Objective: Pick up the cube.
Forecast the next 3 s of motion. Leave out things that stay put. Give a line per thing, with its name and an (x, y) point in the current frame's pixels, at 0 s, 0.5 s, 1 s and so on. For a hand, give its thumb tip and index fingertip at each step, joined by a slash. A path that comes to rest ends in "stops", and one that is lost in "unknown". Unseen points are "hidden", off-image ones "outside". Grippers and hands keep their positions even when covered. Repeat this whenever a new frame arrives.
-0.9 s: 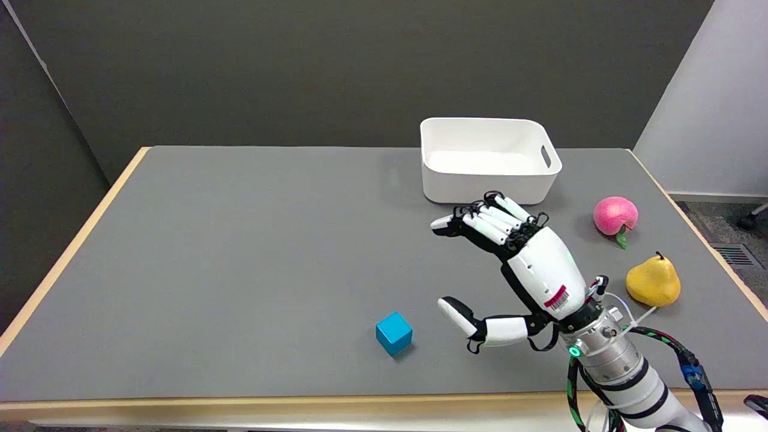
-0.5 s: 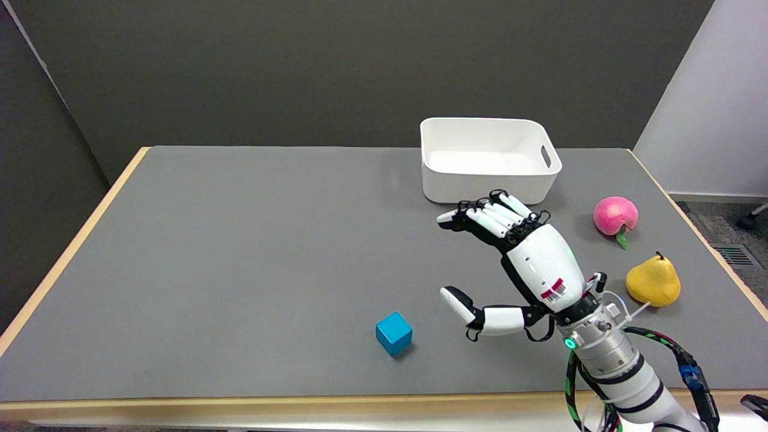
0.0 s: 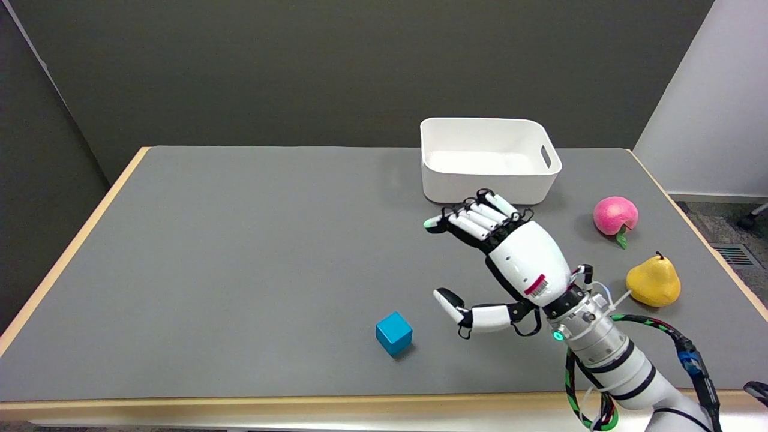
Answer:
white and black robot hand: (436, 292)/(426, 226) (436, 325)/(415, 258) (433, 346)/(407, 281) (422, 353)/(395, 289) (407, 348)/(380, 287) (403, 346)/(382, 298) (399, 344)/(384, 309)

